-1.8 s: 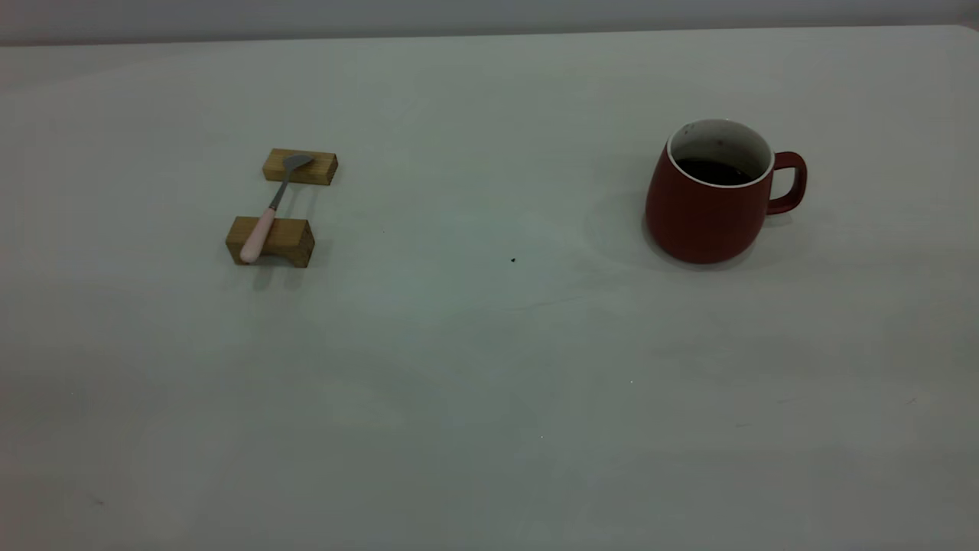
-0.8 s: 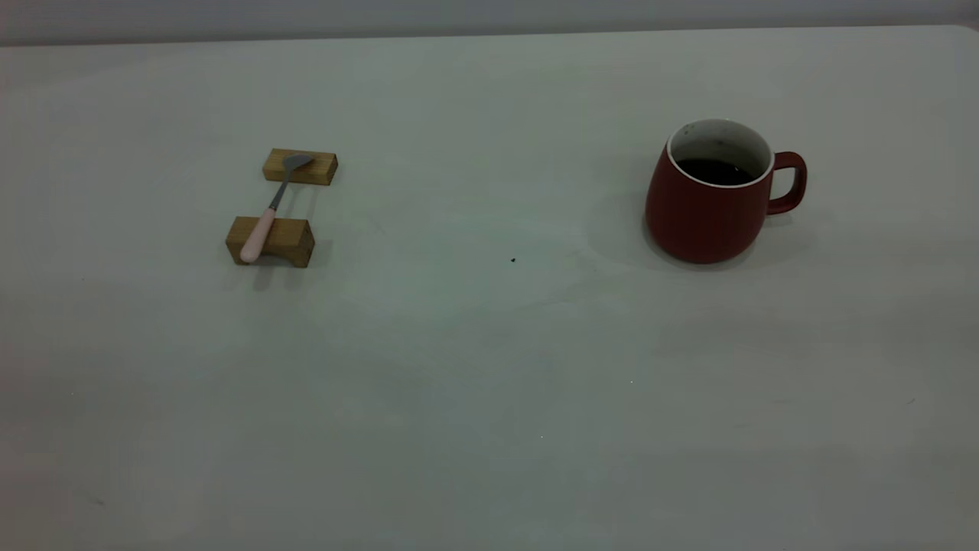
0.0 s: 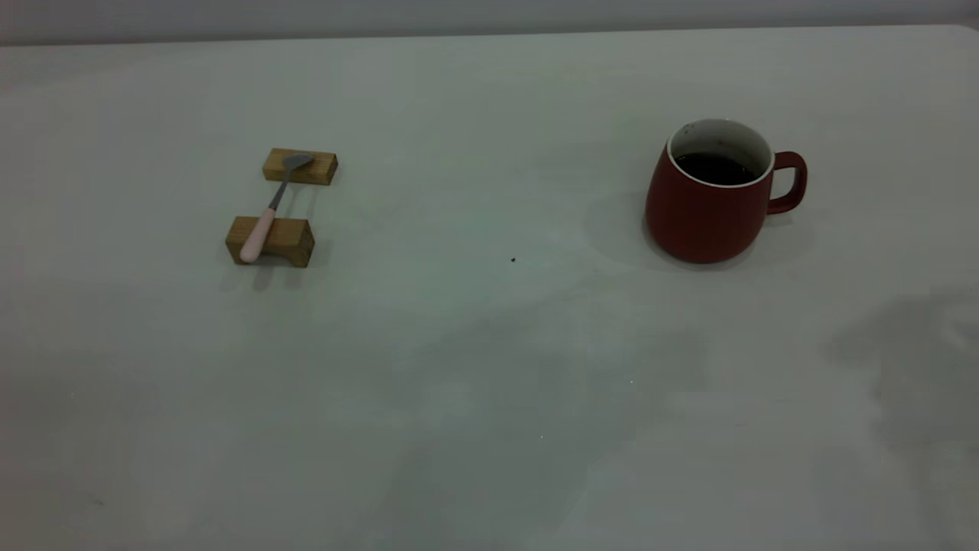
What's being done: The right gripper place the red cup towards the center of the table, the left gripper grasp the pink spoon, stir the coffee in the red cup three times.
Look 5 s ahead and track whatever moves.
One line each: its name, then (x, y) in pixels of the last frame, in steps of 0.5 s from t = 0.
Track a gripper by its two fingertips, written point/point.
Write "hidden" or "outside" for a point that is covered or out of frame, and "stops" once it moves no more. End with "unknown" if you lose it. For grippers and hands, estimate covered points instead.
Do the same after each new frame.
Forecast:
red cup of coffee: (717, 190) (717, 190) (717, 190) (715, 190) (677, 197) (615, 210) (559, 222) (529, 228) stops
robot's right gripper: outside (902, 107)/(928, 49) (813, 178)/(814, 123) (783, 200)/(766, 144) (748, 218)/(731, 170) (679, 224)/(669, 185) (610, 235)/(602, 194) (582, 242)/(586, 191) (657, 47)/(692, 6) outside outside

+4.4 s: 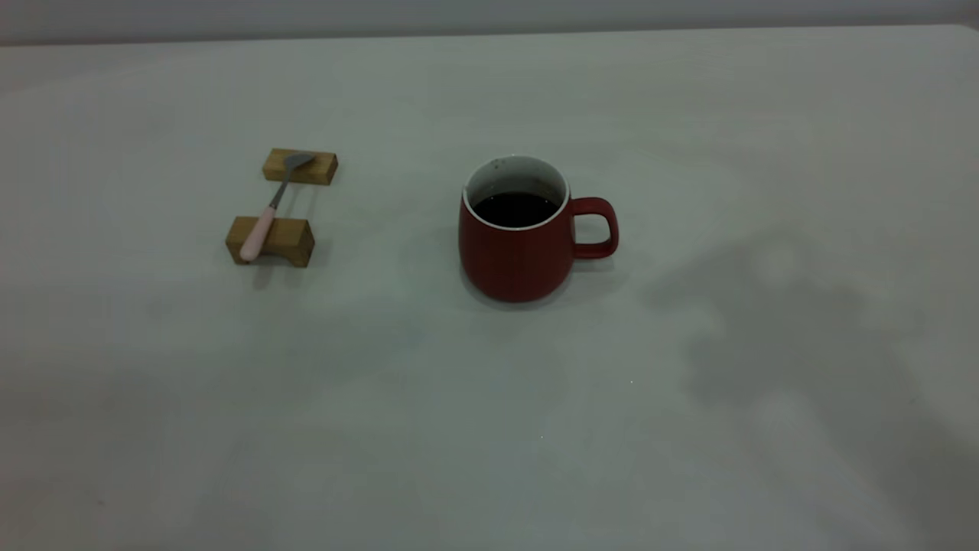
robot's left gripper: outside outside outside outside outside outside outside outside (136, 165)/(219, 167) (210, 233)/(279, 235) (229, 251)/(278, 252)

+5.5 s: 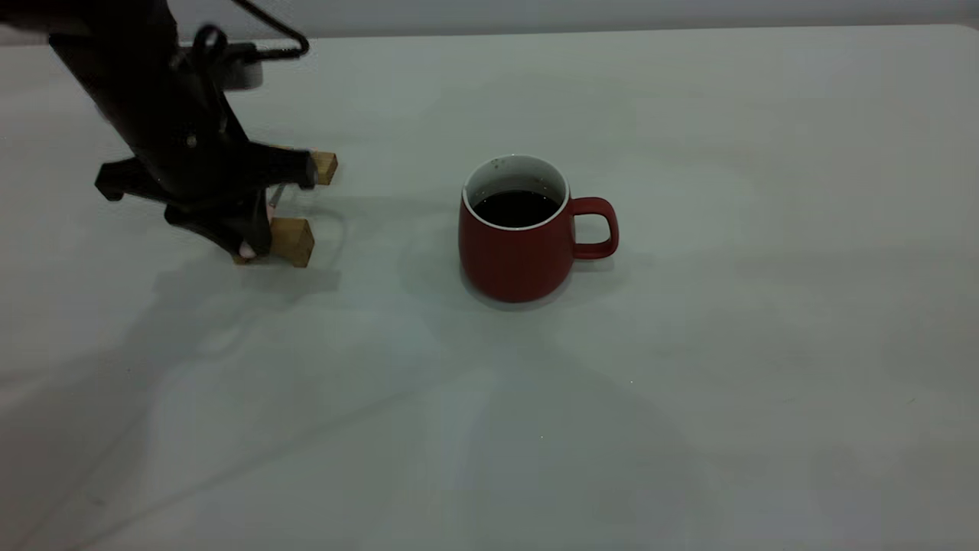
pink-handled spoon: (274, 204) (390, 95) (498, 62) (520, 124) (530, 165) (538, 170) (513, 175) (508, 183) (512, 191) (499, 207) (530, 199)
robot's left gripper: (246, 244)/(265, 243) (348, 113)/(366, 93) outside (544, 75)/(542, 60) (559, 108)/(556, 95) (544, 119)/(542, 103) (532, 141)/(531, 127) (545, 133)/(545, 120) (529, 145)/(532, 128) (516, 167)/(520, 150) (517, 172)/(527, 132)

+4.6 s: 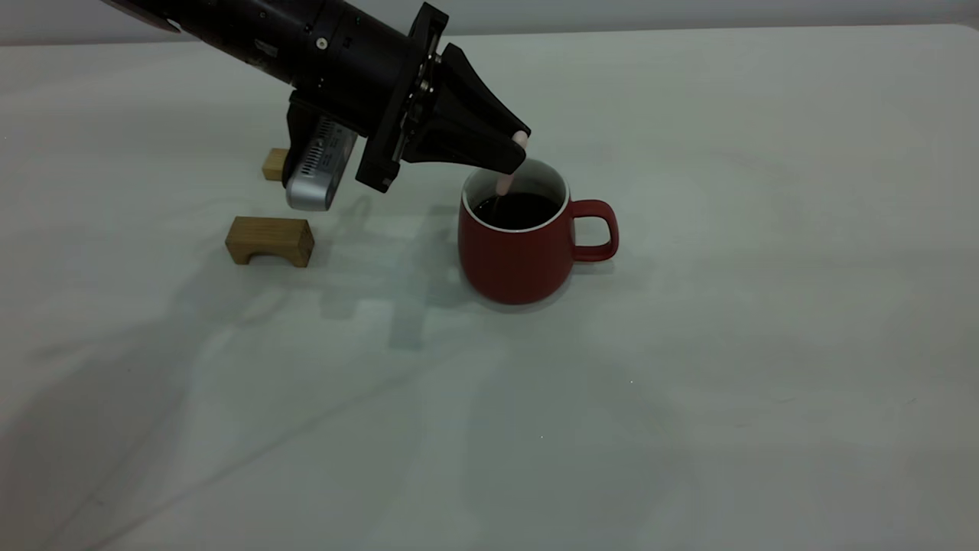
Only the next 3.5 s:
pink-handled spoon: (499, 204) (538, 198) stops
robot's left gripper: (518, 163)/(522, 146) (505, 177)/(520, 134) (233, 63)/(298, 36) outside outside outside outside outside

